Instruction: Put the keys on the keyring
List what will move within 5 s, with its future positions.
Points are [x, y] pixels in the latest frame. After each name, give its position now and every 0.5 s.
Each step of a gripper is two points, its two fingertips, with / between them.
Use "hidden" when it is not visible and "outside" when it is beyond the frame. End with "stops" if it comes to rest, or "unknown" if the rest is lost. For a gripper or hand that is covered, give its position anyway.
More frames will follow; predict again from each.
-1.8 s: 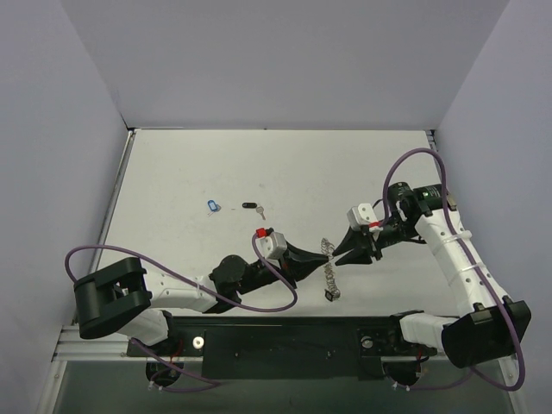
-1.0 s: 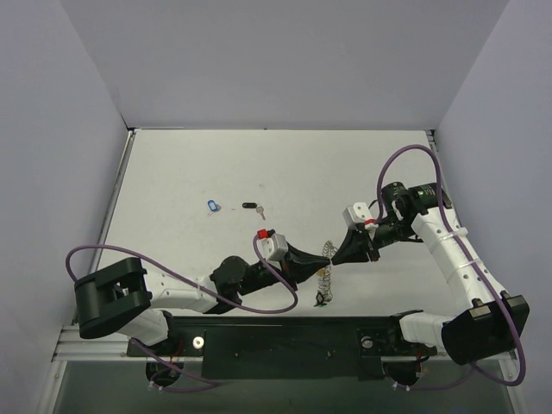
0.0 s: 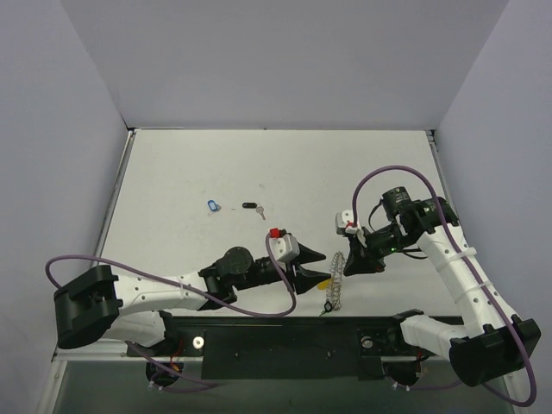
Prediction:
large keyring with small rings and tagged keys: [335, 282] [336, 284] [338, 285] [336, 284] [320, 275] [294, 256] [272, 242] [283, 265] [305, 282] [312, 280] [315, 271]
robot's left gripper: [325, 257]/[331, 274] [339, 263]/[341, 271] [343, 271]/[343, 273] [344, 273]/[344, 273] [325, 261]/[325, 261] [300, 239]/[300, 239] [275, 229]/[275, 229] [277, 247]/[277, 247] [303, 267]/[303, 267] [310, 266]/[310, 266] [317, 258]/[317, 258]
robot's right gripper: [344, 274]/[344, 272] [345, 276]/[345, 273] [346, 277]/[345, 274] [346, 277]/[346, 275] [356, 267]/[358, 249] [381, 242]/[391, 235] [384, 230]/[398, 232] [362, 249]/[377, 236] [346, 269]/[347, 242] [350, 282]/[343, 252] [354, 274]/[351, 244]

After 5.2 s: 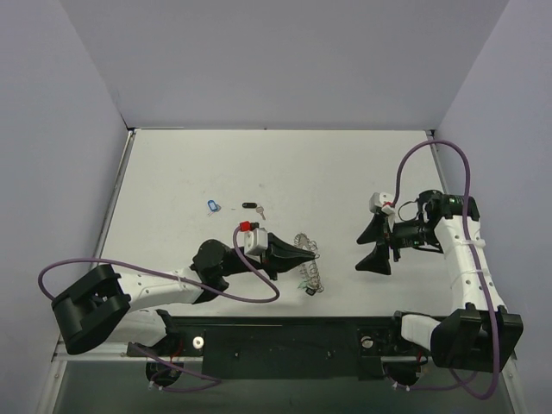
large keyring with small rings and tagged keys: [309, 263] [304, 268] [304, 275] [307, 278] [311, 279] [312, 279] [309, 275] [306, 270] [303, 267] [308, 270] [322, 271]
robot's left gripper: [314, 256]/[314, 256] [312, 257]/[312, 257] [312, 256]/[312, 256] [312, 264]/[312, 264] [311, 265]/[311, 265] [310, 265]/[310, 265] [309, 261]/[309, 261] [308, 255]/[308, 255] [303, 253]/[303, 253] [309, 254]/[309, 254] [325, 255]/[325, 255]
robot's right gripper: [356, 267]/[357, 243] [345, 256]/[340, 236] [329, 255]/[327, 248] [339, 279]/[333, 263] [342, 274]/[338, 254] [344, 274]/[339, 252] [346, 272]/[344, 250] [351, 268]/[351, 242] [365, 249]/[371, 236] [356, 267]/[358, 248] [343, 262]/[337, 243]

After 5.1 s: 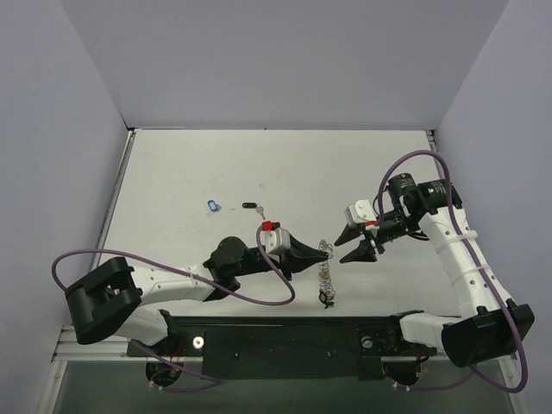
large keyring with small rings and tagged keys: [326, 272] [326, 268] [328, 269] [329, 271] [329, 267] [315, 289] [321, 283] [324, 276] [325, 273] stops
robot's left gripper: [328, 256]/[328, 256] [329, 253]/[329, 253] [332, 253]/[332, 253] [333, 254]/[333, 254] [333, 255]/[333, 255] [321, 276]/[321, 276] [324, 271]/[324, 271] [331, 261]/[331, 261] stops
robot's right gripper: [339, 261]/[335, 246] [336, 260]/[333, 251] [335, 260]/[332, 253] [334, 259]/[333, 256] [338, 264]/[335, 253] [352, 283]/[349, 250] [347, 279]/[341, 253] [341, 267]/[338, 255] [339, 268]/[336, 257] stops

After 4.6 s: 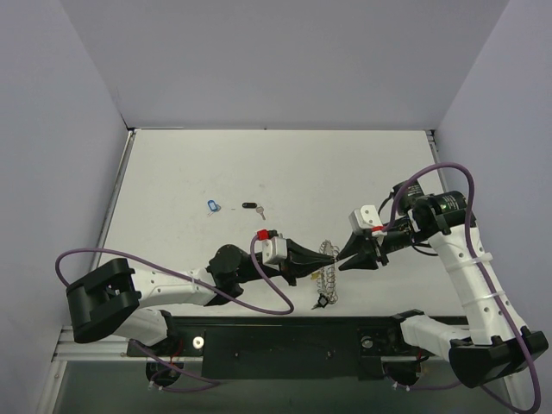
large keyring with small rings and tagged keys: [326, 273] [329, 274] [331, 274] [330, 274] [331, 275] [332, 275] [325, 274] [298, 270] [293, 264] [311, 267] [323, 267]
robot's left gripper: [334, 259]/[334, 259] [335, 259]/[335, 259] [336, 260]/[336, 260] [336, 260]/[336, 260] [336, 261]/[336, 261] [336, 261]/[336, 261] [329, 262]/[329, 262] [301, 250]/[301, 250] [296, 245]/[296, 245] [315, 252]/[315, 252] [327, 258]/[327, 258]
robot's right gripper: [339, 268]/[336, 260] [338, 266]/[336, 260] [338, 265]/[337, 262] [338, 265]/[337, 262] [339, 265]/[338, 262] [339, 266]/[338, 263] [345, 271]/[340, 252] [358, 261]/[361, 242] [362, 251]/[368, 238] [343, 270]/[340, 251] [339, 267]/[336, 254]

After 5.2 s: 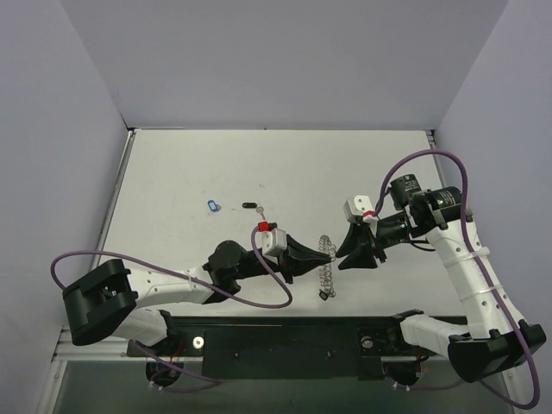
large keyring with small rings and tagged keys: [327, 267] [328, 267] [328, 272] [328, 272] [329, 272] [328, 276] [327, 277] [328, 277] [320, 279] [306, 269] [282, 254]
robot's left gripper: [331, 258]/[331, 258] [333, 258]/[333, 258] [333, 259]/[333, 259] [332, 258]/[333, 263] [328, 258]/[330, 266] [330, 255]/[331, 264] [332, 257]/[333, 263] [333, 260]/[333, 262] [329, 263]/[329, 263] [310, 256]/[310, 256] [284, 238]/[284, 238]
robot's right gripper: [338, 267]/[335, 257] [336, 266]/[333, 257] [335, 262]/[334, 259] [335, 262]/[334, 260] [335, 263]/[334, 261] [335, 263]/[334, 261] [334, 264]/[334, 261] [334, 264]/[334, 261] [337, 267]/[335, 251] [370, 240]/[380, 230] [391, 225]/[404, 230]

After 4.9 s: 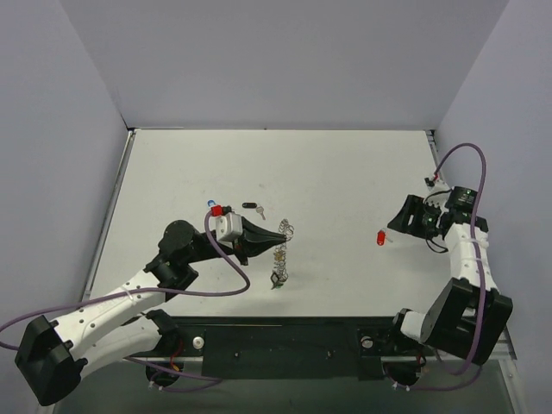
robot's right gripper: [390, 226]/[404, 230] [389, 218]/[398, 225] [386, 220]/[393, 225] [385, 224]/[391, 229] [384, 226]/[388, 230] stops

